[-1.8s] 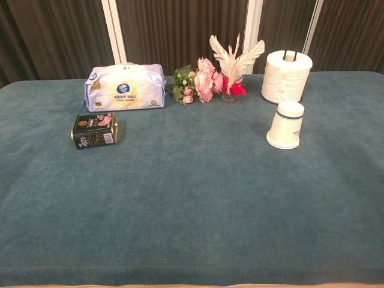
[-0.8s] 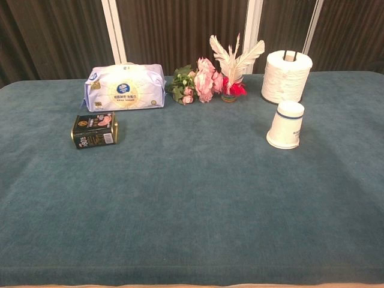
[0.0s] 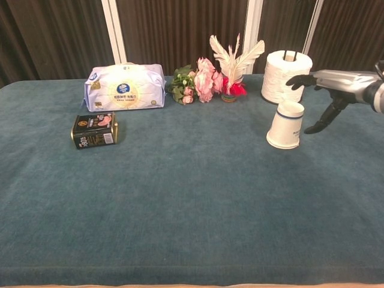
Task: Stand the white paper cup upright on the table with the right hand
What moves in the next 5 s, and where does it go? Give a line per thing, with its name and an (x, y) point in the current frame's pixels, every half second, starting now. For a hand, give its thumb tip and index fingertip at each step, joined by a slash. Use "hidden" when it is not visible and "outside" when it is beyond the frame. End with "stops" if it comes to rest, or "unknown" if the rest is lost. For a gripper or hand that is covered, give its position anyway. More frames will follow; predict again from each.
white paper cup: (286, 125) (286, 125) (286, 125) (285, 123) (278, 110) (275, 94) (282, 103) (293, 121) (301, 129) (303, 132) (303, 132)
right robot hand: (305, 131)/(286, 84) (298, 130)/(282, 96) (292, 129)/(279, 104) (287, 125)/(277, 103) (281, 112)/(274, 89) (282, 94)/(280, 73) (290, 102)/(289, 83) (300, 122)/(295, 103) (314, 130)/(307, 101) (316, 135)/(304, 95) (316, 138)/(298, 99)

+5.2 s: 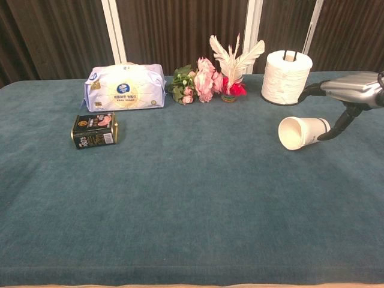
white paper cup: (303, 132) (303, 132) (301, 131) (301, 131) (293, 121) (276, 91) (287, 72) (295, 111) (299, 123) (304, 125) (305, 125)
right robot hand: (317, 139)/(298, 101) (305, 143)/(286, 110) (297, 144)/(281, 119) (299, 143)/(281, 119) (293, 131)/(279, 107) (278, 94)/(270, 69) (293, 62)/(291, 49) (299, 102)/(296, 89) (303, 115)/(299, 101) (310, 121)/(303, 104) (332, 122)/(322, 91)

